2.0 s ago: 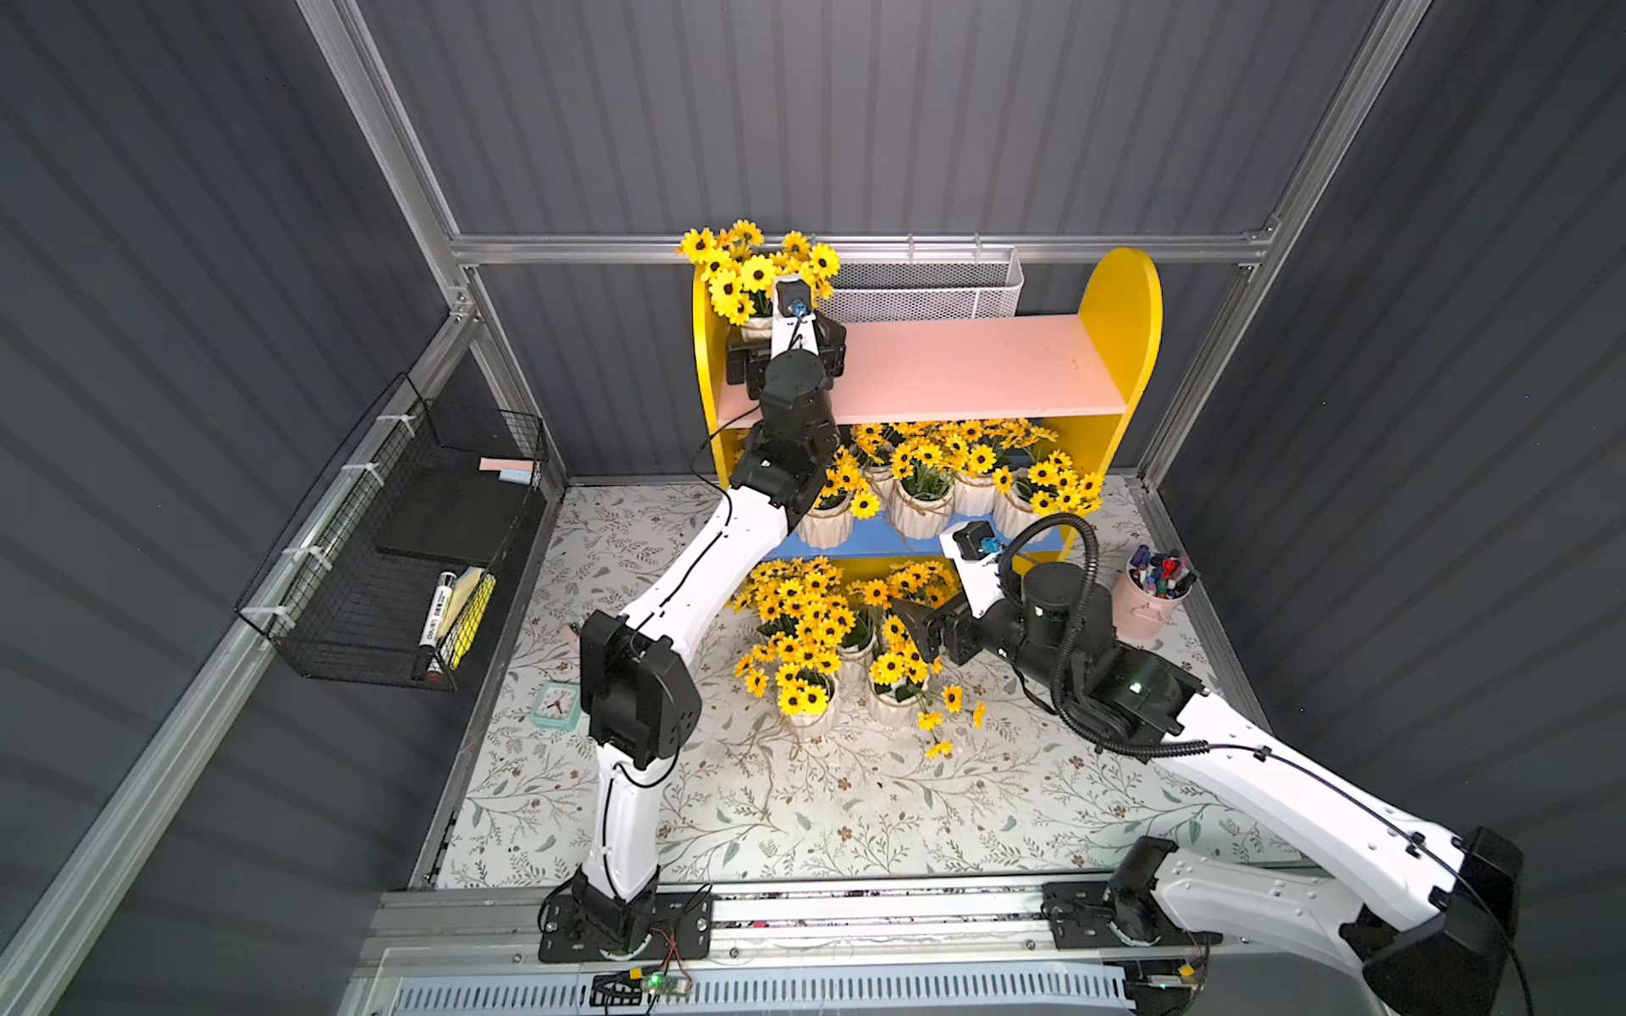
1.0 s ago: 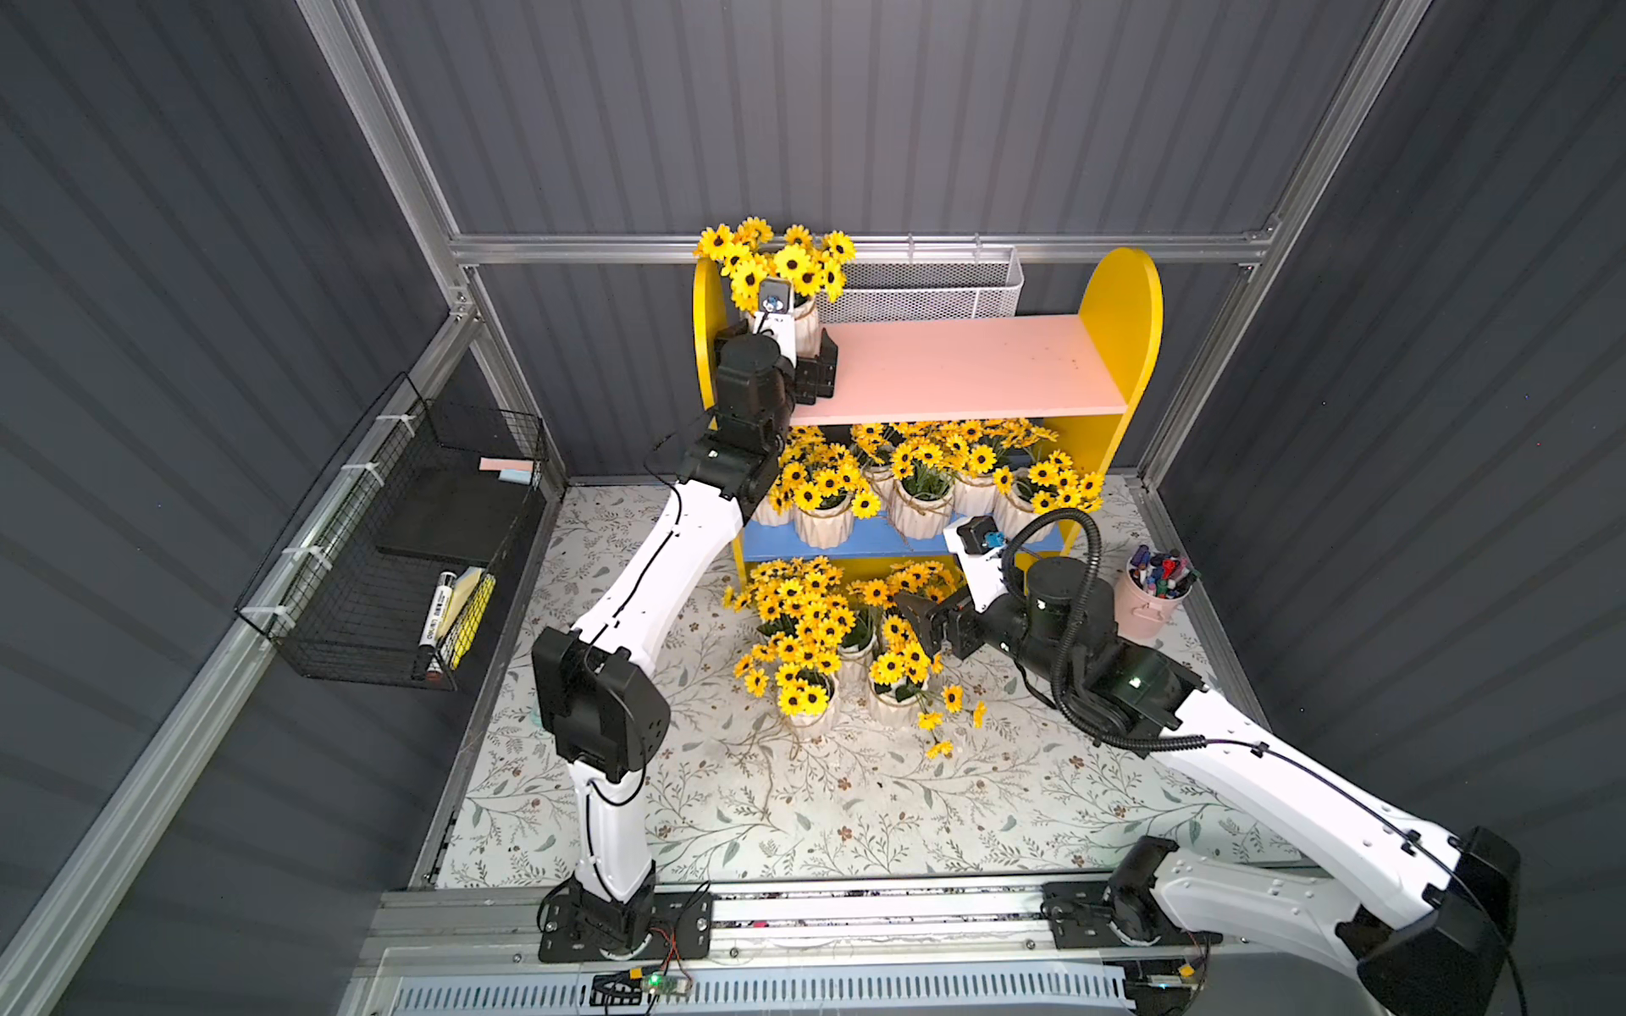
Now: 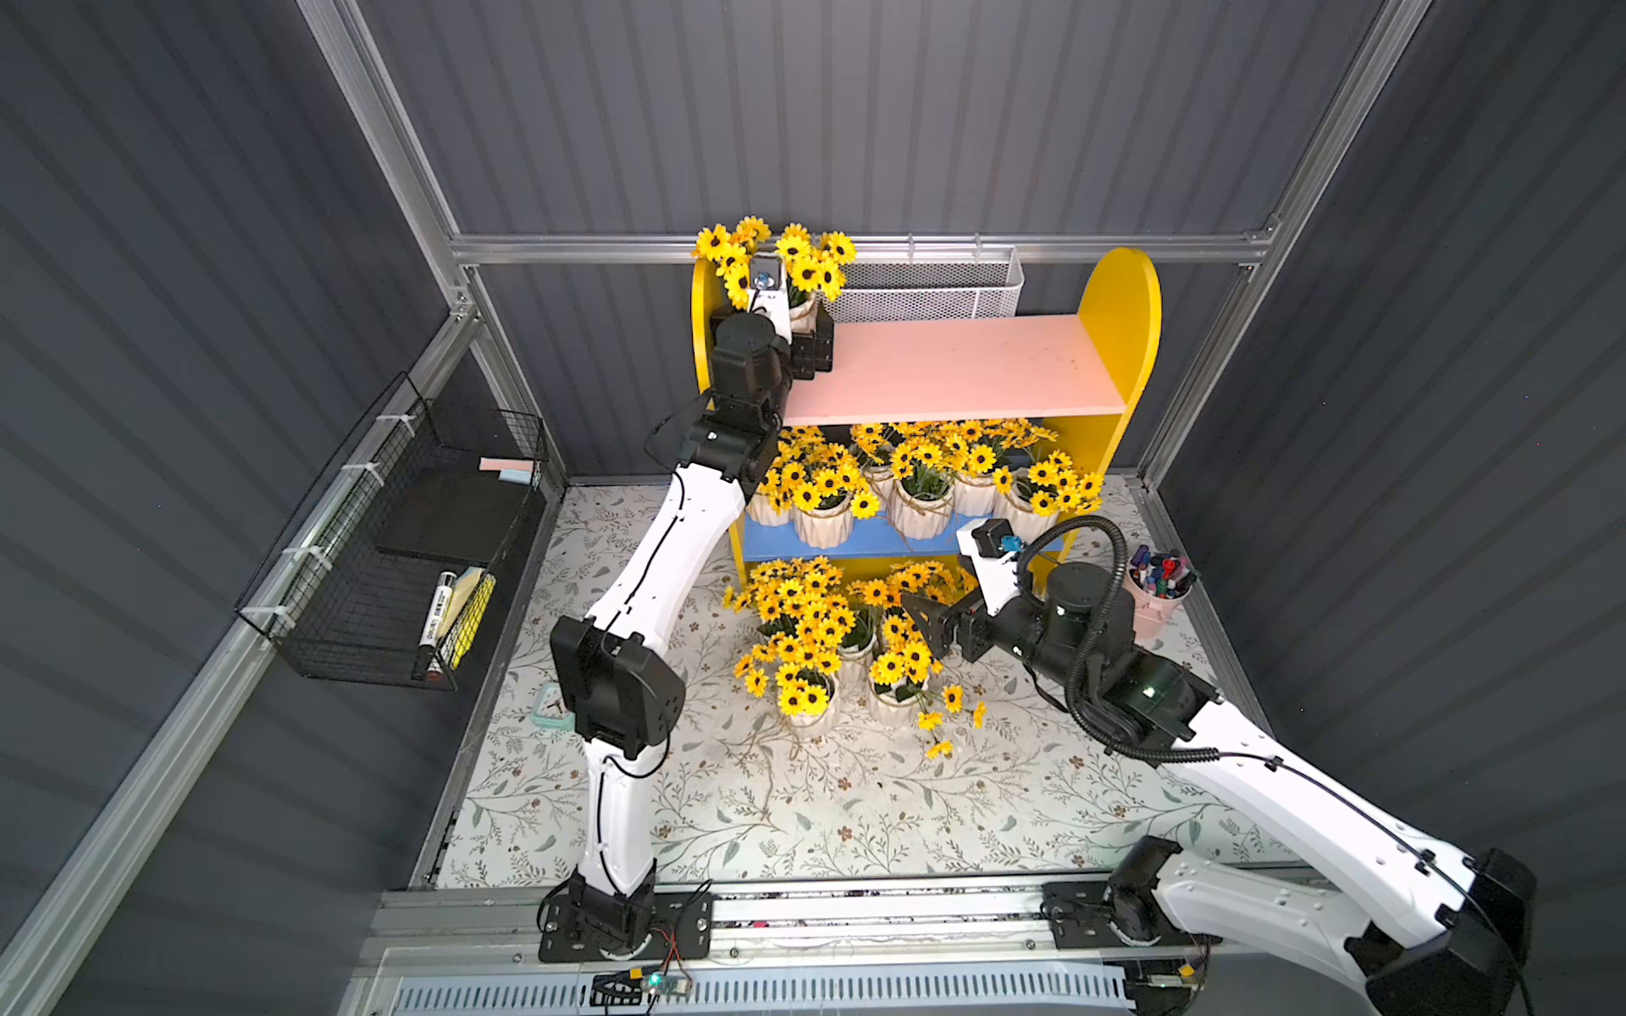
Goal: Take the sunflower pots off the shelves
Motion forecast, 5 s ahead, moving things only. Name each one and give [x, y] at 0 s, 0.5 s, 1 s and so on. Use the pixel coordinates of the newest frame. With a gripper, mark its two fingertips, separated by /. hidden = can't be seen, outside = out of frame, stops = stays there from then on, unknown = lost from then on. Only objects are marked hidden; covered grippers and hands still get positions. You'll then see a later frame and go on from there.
sunflower pot: [777, 279] [777, 279] [777, 277] [792, 288] [843, 301] [874, 290] [910, 386] [859, 467] [928, 555] [998, 643] [1036, 706]
robot's left gripper: [740, 300]/[815, 305] [743, 302]/[814, 307] [746, 299]/[814, 305] [763, 307]/[830, 322] [805, 326]/[870, 347] [852, 305]/[920, 336] [881, 384]/[950, 428] [843, 459]/[911, 507] [847, 611]/[902, 661] [979, 670]/[1025, 735] [1032, 704]/[1084, 766]
robot's right gripper: [902, 595]/[956, 554] [907, 599]/[961, 559] [911, 600]/[965, 560] [915, 597]/[970, 558] [918, 590]/[974, 553] [958, 562]/[1023, 541] [1015, 548]/[1081, 546] [1015, 552]/[1078, 551] [1022, 564]/[1085, 566] [1116, 551]/[1171, 583] [1144, 552]/[1190, 590]

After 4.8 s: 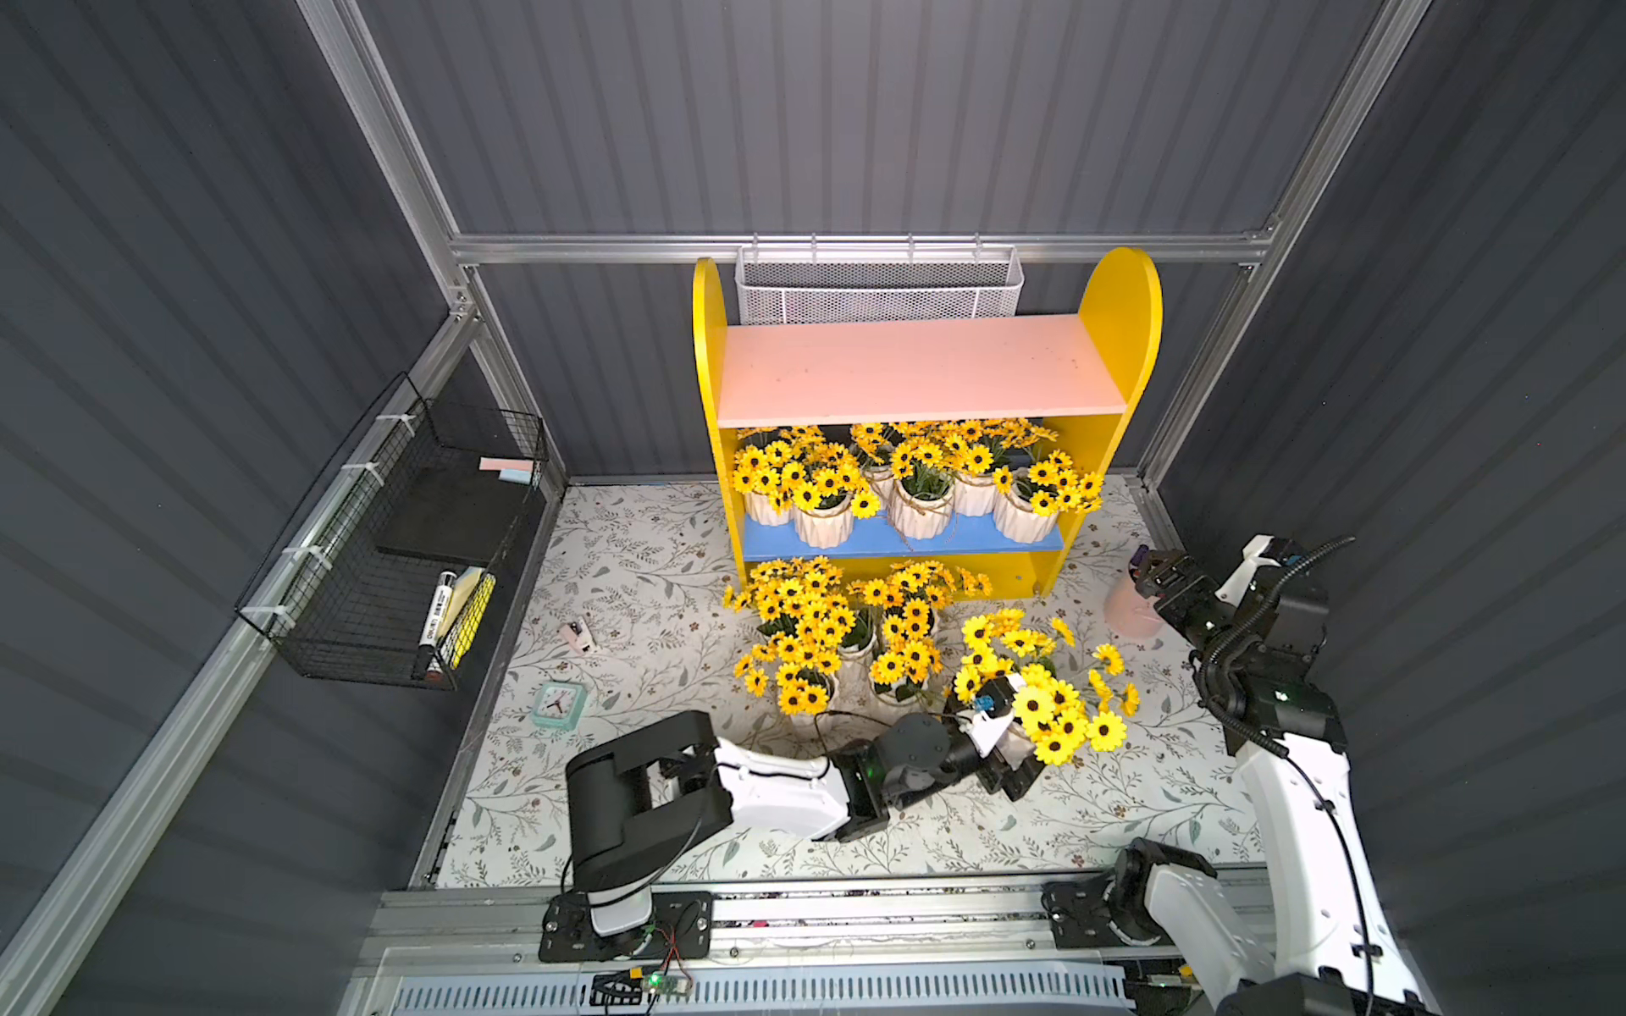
sunflower pot: [1039, 696] [1030, 721] [1020, 701] [1015, 672] [1016, 673] [1012, 670] [1008, 667] [998, 655] [976, 632] [963, 619] [971, 617]
robot's left gripper: [1019, 681]/[1068, 745] [1014, 722]/[1065, 777] [988, 682]/[1039, 723] [987, 658]/[1043, 695] [1005, 650]/[1066, 698] [933, 567]/[1010, 617] [759, 581]/[832, 591] [759, 586]/[830, 596] [764, 564]/[836, 574] [773, 539]/[846, 550] [778, 519]/[846, 528]
robot's right gripper: [1150, 553]/[1198, 593] [1131, 554]/[1174, 589] [1115, 552]/[1155, 582] [1108, 554]/[1147, 583] [1102, 567]/[1141, 598] [1037, 636]/[1073, 652] [1000, 728]/[1045, 731] [979, 699]/[1032, 698] [964, 661]/[1012, 659] [954, 635]/[1002, 635] [976, 629]/[1035, 627]

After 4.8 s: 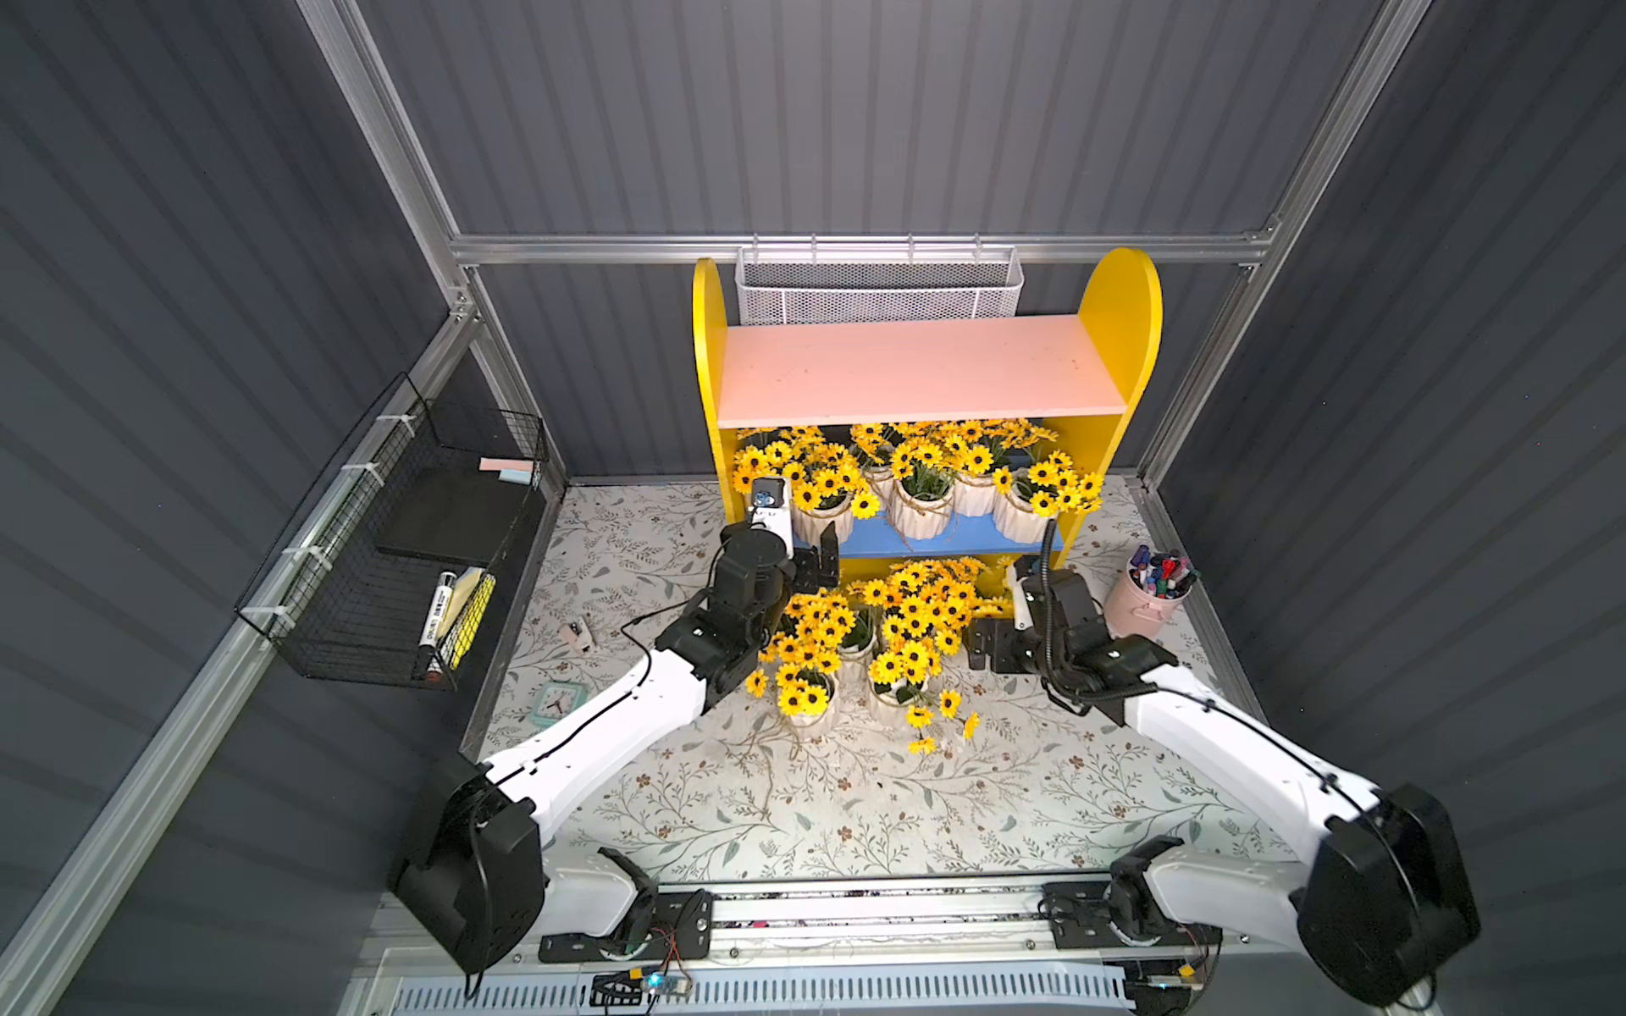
robot's left gripper: [766, 520]/[836, 527] [773, 497]/[844, 513] [771, 509]/[841, 530] [781, 511]/[849, 536] [787, 513]/[854, 539] stops
robot's right gripper: [964, 631]/[1021, 631] [983, 603]/[1042, 593] [922, 526]/[979, 515] [893, 504]/[950, 495] [892, 490]/[949, 485] [896, 489]/[948, 485] [899, 495]/[950, 491] [896, 510]/[955, 503] [890, 502]/[948, 494] [891, 501]/[946, 493] [891, 520]/[944, 507]

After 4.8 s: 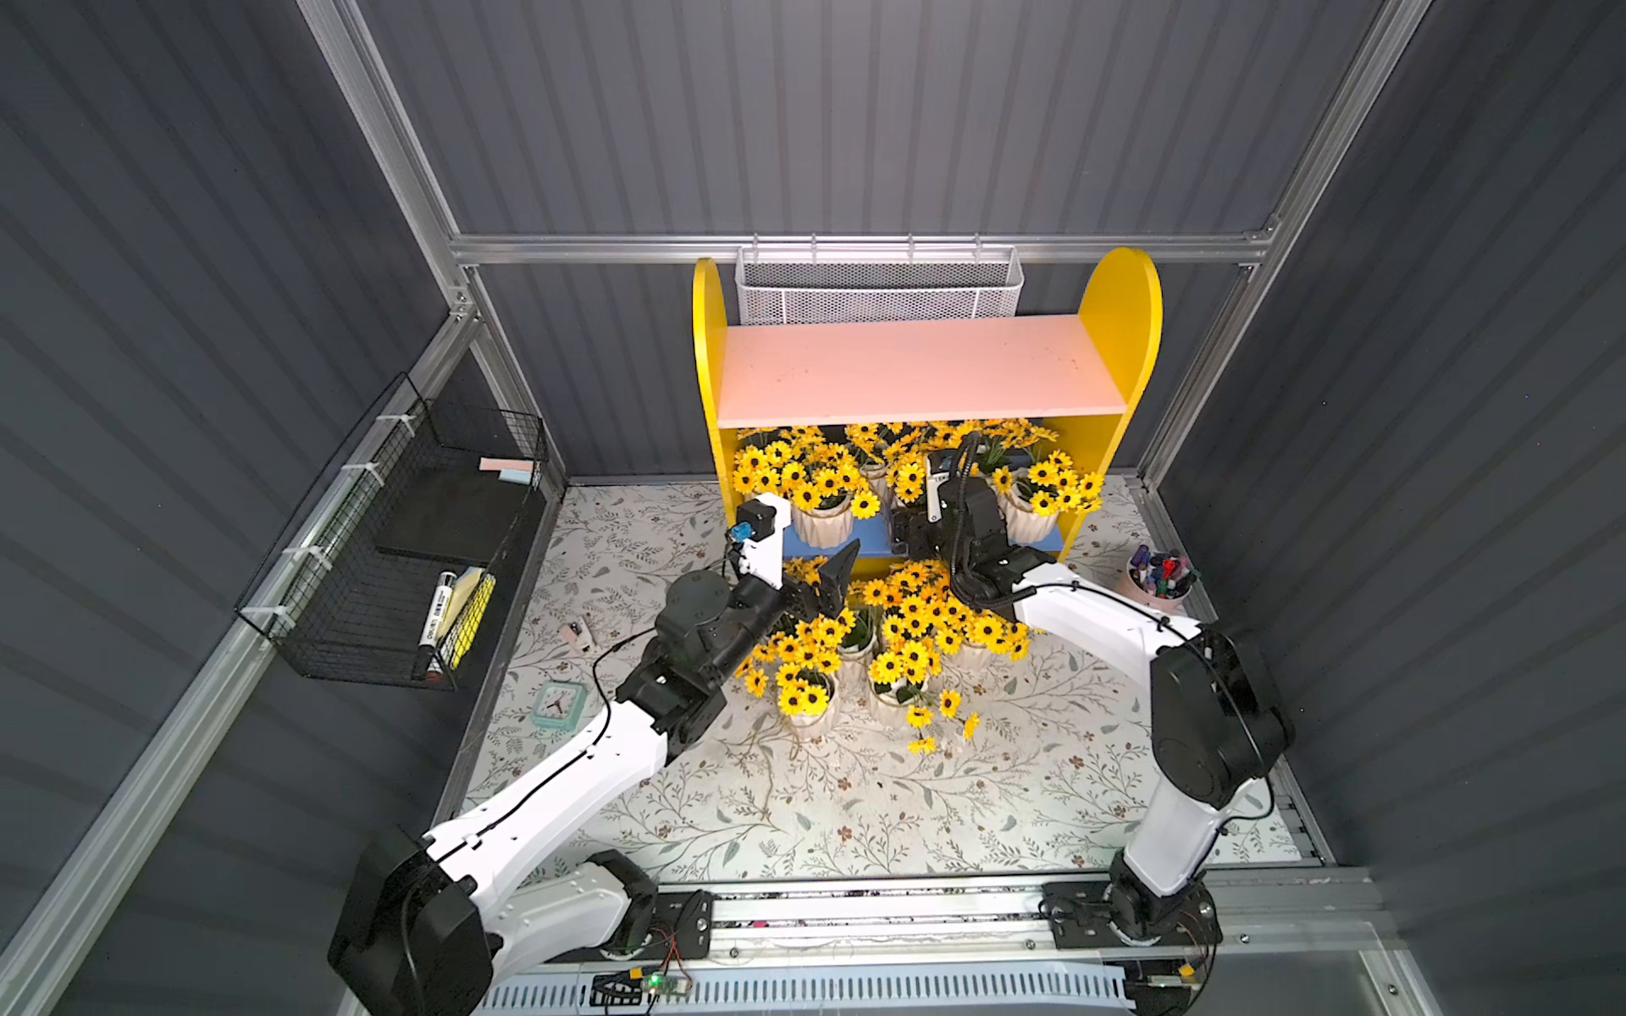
sunflower pot: [930, 495] [951, 520] [971, 544] [997, 620] [1005, 676] [981, 679] [956, 675] [940, 673] stops
sunflower pot: [899, 673] [899, 673] [899, 673] [899, 673] [899, 673] [897, 672] [886, 671] [870, 671] stops
robot's left gripper: [794, 513]/[859, 544] [802, 516]/[865, 549] [821, 524]/[880, 562] [856, 543]/[912, 589] [858, 544]/[915, 592] [854, 543]/[913, 589] [832, 537]/[897, 573] stops
robot's right gripper: [892, 508]/[947, 498] [888, 523]/[943, 506] [912, 552]/[974, 530] [973, 658]/[1037, 640] [964, 708]/[1022, 694] [943, 696]/[1001, 687] [920, 686]/[975, 676] [897, 687]/[952, 675] [903, 691]/[963, 679] [914, 703]/[975, 688] [960, 655]/[1030, 639]

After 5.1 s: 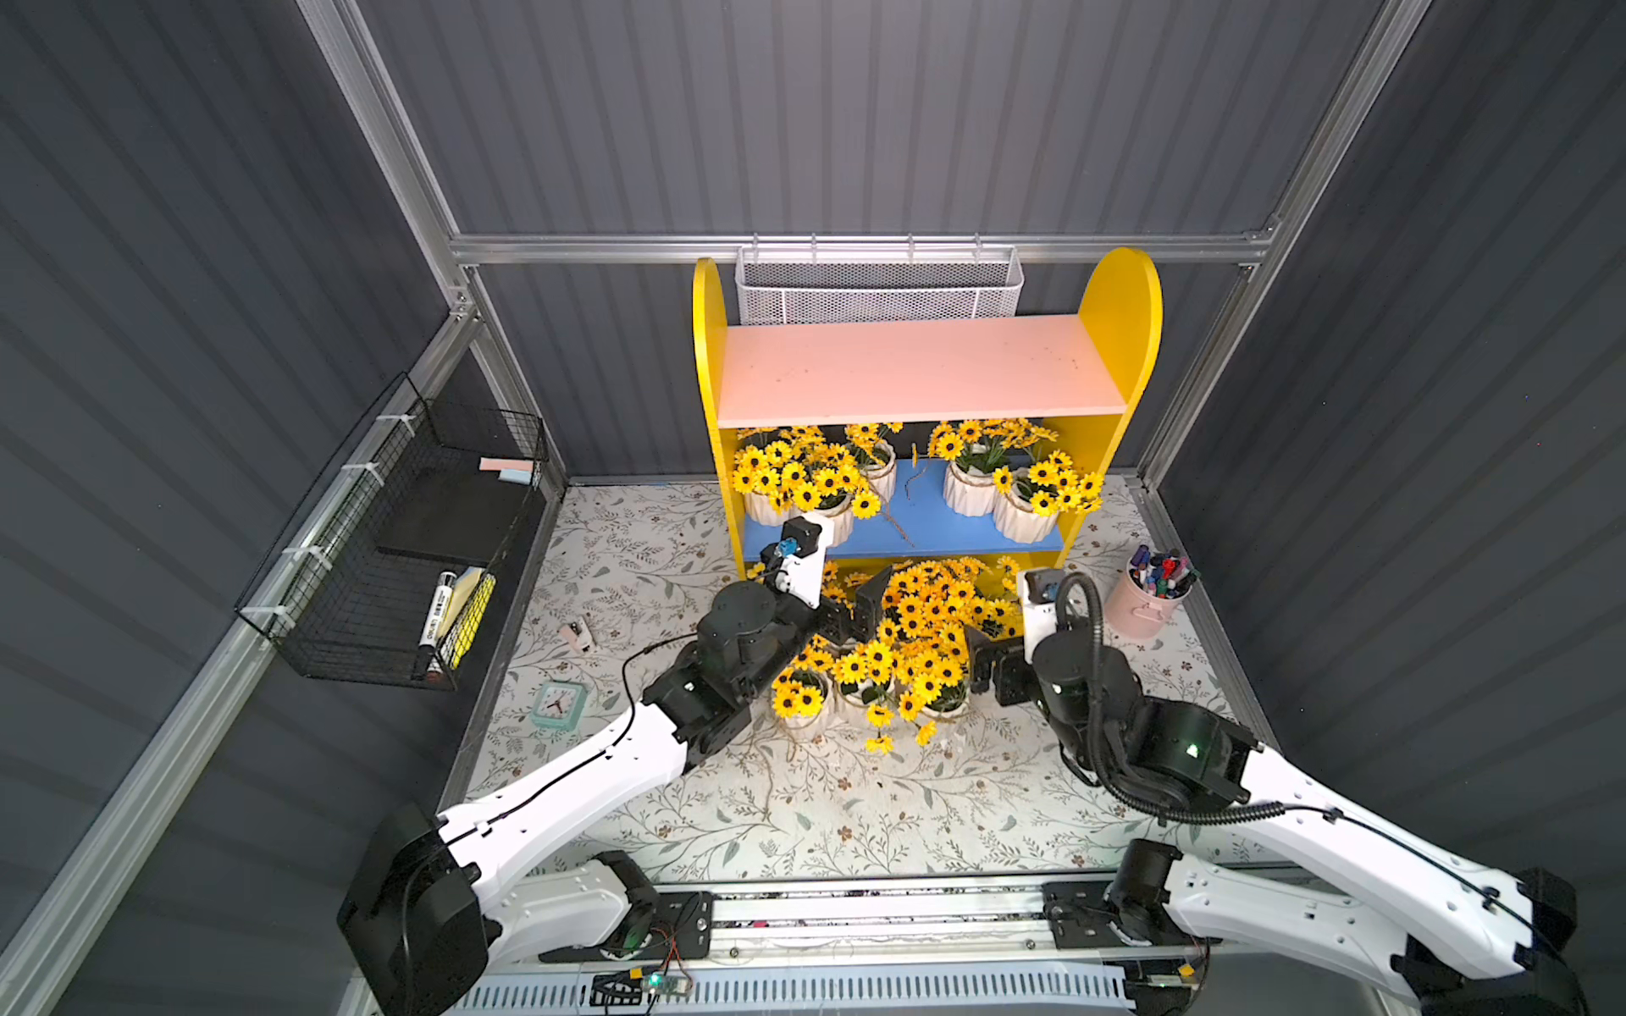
robot's left gripper: [825, 538]/[891, 570] [772, 527]/[847, 541] [718, 516]/[793, 515] [725, 516]/[799, 517] stops
robot's right gripper: [964, 625]/[1037, 611] [883, 550]/[947, 528] [825, 525]/[878, 499] [803, 506]/[853, 481] [795, 498]/[845, 474] [797, 495]/[842, 473] [810, 510]/[855, 485] [803, 522]/[853, 492] [794, 523]/[839, 494] [785, 533]/[829, 501] [800, 509]/[849, 475]

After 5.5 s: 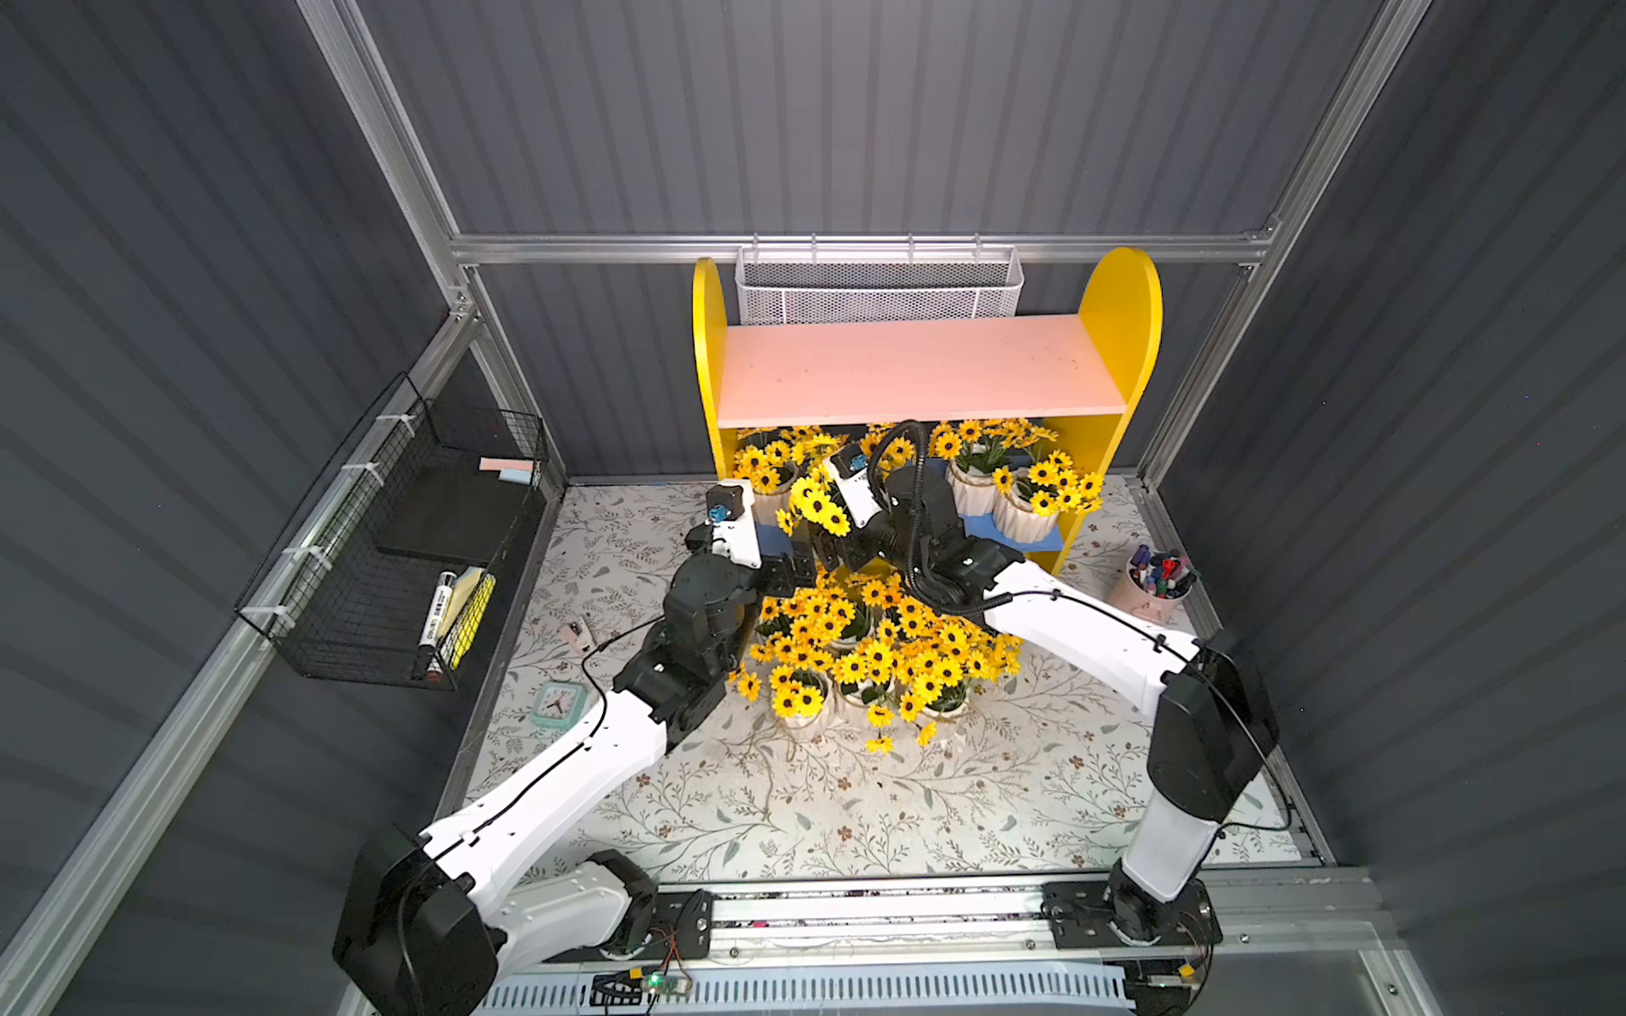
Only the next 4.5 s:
sunflower pot: [828, 513] [878, 525] [968, 588] [1054, 612] [1078, 631] [1070, 635] [1061, 631] [1044, 630] stops
robot's left gripper: [735, 511]/[808, 516] [731, 508]/[805, 513] [781, 512]/[850, 534] [907, 584]/[956, 639] [892, 574]/[946, 627] [869, 561]/[928, 614] [862, 563]/[922, 614] stops
robot's right gripper: [801, 521]/[847, 486] [823, 522]/[874, 483] [927, 589]/[991, 554] [1049, 625]/[1121, 632] [1047, 642]/[1109, 660] [1027, 643]/[1085, 664] [1018, 631]/[1072, 655] [1010, 627]/[1065, 648] stops

